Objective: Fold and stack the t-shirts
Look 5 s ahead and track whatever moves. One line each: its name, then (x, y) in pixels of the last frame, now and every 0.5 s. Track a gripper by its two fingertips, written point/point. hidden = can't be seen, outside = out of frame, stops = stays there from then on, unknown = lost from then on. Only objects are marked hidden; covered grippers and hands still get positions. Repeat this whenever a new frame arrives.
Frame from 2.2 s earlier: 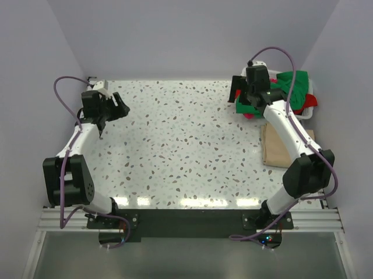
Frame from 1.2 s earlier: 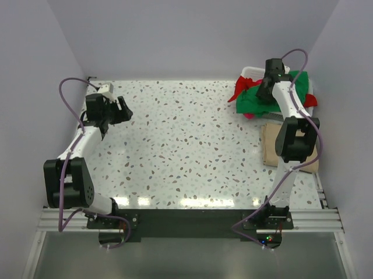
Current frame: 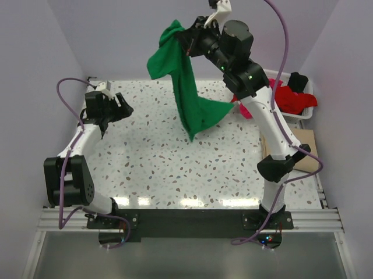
green t-shirt: (186, 87) (164, 123) (169, 135) (172, 133) (173, 128) (173, 126) (172, 126) (172, 126) (172, 129) (177, 135) (180, 138)
robot's left gripper: (120, 113)/(133, 109) (117, 117)/(129, 112) (124, 135)/(134, 130) (130, 132)/(140, 127) (132, 120)/(142, 116) (129, 118)/(140, 114) (126, 141)/(134, 138) (127, 140)/(131, 139) (126, 135)/(127, 135) (120, 129)/(120, 129) (122, 131)/(123, 131)
robot's right gripper: (178, 32)/(179, 32) (207, 83)/(220, 86) (207, 127)/(219, 129) (195, 120)/(205, 121) (197, 124)/(205, 124) (204, 126)/(204, 126) (211, 133)/(211, 133) (212, 136)/(212, 136) (214, 131)/(214, 131) (231, 167)/(238, 168) (226, 169)/(233, 170)

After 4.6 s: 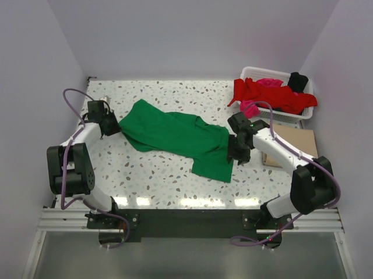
green t-shirt: (180, 138) (180, 138) (180, 138) (180, 138) (179, 137) (177, 130) (167, 99) (182, 77) (182, 97) (183, 83) (184, 73)
robot's left gripper: (121, 130)/(121, 130) (122, 131)/(123, 131) (122, 131)/(123, 131) (122, 131)/(123, 131) (122, 131)/(123, 131) (121, 116)/(121, 116) (106, 56)/(106, 56) (70, 33)/(71, 33) (105, 54)/(105, 53) (87, 39)/(87, 39) (54, 42)/(55, 42)
robot's right gripper: (229, 162)/(238, 164) (226, 174)/(232, 175) (225, 179)/(230, 180) (227, 182)/(232, 183) (225, 183)/(225, 183) (218, 117)/(218, 117) (235, 49)/(235, 49) (294, 8)/(294, 8) (243, 28)/(243, 28) (269, 8)/(269, 8) outside

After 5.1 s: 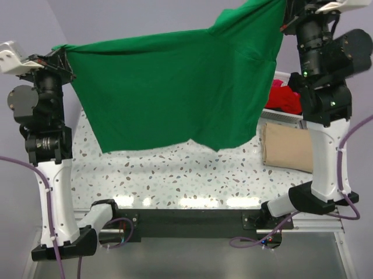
green t-shirt: (182, 87) (170, 126) (168, 138) (168, 138) (167, 136) (166, 132) (165, 128) (164, 124) stops
robot's left gripper: (60, 47)/(61, 47) (104, 86)/(111, 84) (111, 96)/(123, 91) (121, 128)/(132, 121) (122, 127)/(132, 121) (122, 114)/(132, 108) (123, 109)/(133, 103) (103, 132)/(111, 126) (93, 152)/(98, 148) (93, 159)/(97, 155) (94, 158)/(98, 154)
robot's right gripper: outside (216, 44)/(219, 44) (200, 81)/(216, 79) (189, 116)/(205, 115) (189, 125)/(205, 126) (189, 115)/(203, 118) (189, 111)/(204, 113) (194, 112)/(210, 114) (200, 123)/(216, 123) (200, 123)/(215, 124) (203, 132)/(218, 132)

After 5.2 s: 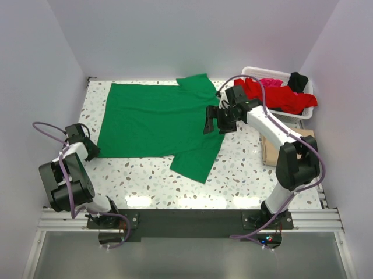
green t-shirt: (164, 124) (164, 124) (165, 124) (165, 124) (165, 124) (166, 127) (168, 130) (170, 132) (170, 128) (172, 121) (172, 118)
robot's left gripper: (95, 155)/(97, 154) (96, 155)/(96, 155) (101, 155)/(101, 155) (103, 156)/(103, 156) (103, 156)/(103, 156) (101, 155)/(101, 155) (99, 154)/(99, 154) (100, 151)/(100, 151) (108, 139)/(108, 139) (108, 125)/(108, 124) (109, 120)/(109, 120)
robot's right gripper: (204, 133)/(219, 133) (204, 167)/(216, 163) (204, 184)/(214, 182) (201, 184)/(209, 183) (203, 183)/(206, 183) (206, 185)/(206, 185) (215, 192)/(215, 192) (216, 173)/(216, 173) (217, 145)/(217, 145) (220, 122)/(220, 122) (226, 116)/(226, 116)

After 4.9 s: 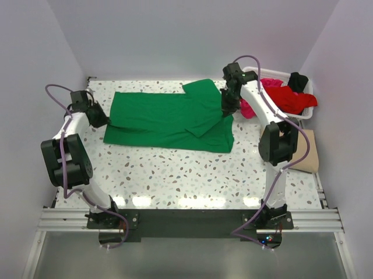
robot's left gripper: (110, 121)/(110, 121) (107, 116)/(107, 116) (110, 114)/(118, 109) (126, 129)/(135, 124) (126, 132)/(135, 127) (126, 133)/(135, 128) (125, 133)/(134, 128) (124, 133)/(133, 128) (124, 134)/(133, 129) (126, 124)/(135, 119) (129, 129)/(138, 122)
robot's right gripper: (225, 116)/(225, 116) (227, 115)/(227, 115) (217, 108)/(227, 109) (201, 129)/(208, 130) (197, 134)/(204, 135) (197, 136)/(202, 136) (198, 129)/(198, 129) (193, 120)/(194, 120) (185, 114)/(196, 114) (203, 125)/(215, 126) (210, 142)/(222, 144)

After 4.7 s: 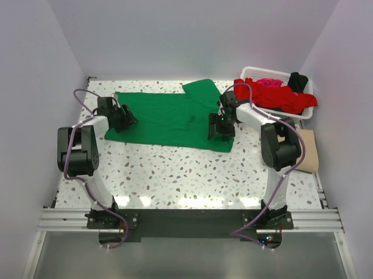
green t-shirt: (172, 118) (173, 129) (174, 140) (175, 150) stops
robot's left gripper: (129, 127)/(138, 121) (126, 134)/(135, 125) (123, 149)/(131, 139) (120, 162)/(127, 150) (106, 133)/(117, 123) (109, 120)/(119, 113) (109, 110)/(119, 104) (108, 108)/(118, 103) (109, 113)/(119, 108) (113, 112)/(120, 109) (114, 117)/(119, 115)
robot's right gripper: (209, 139)/(221, 140) (211, 145)/(223, 147) (212, 161)/(224, 163) (216, 180)/(230, 181) (209, 137)/(222, 138) (208, 103)/(219, 104) (212, 104)/(221, 104) (213, 104)/(221, 104) (216, 104)/(217, 104) stops

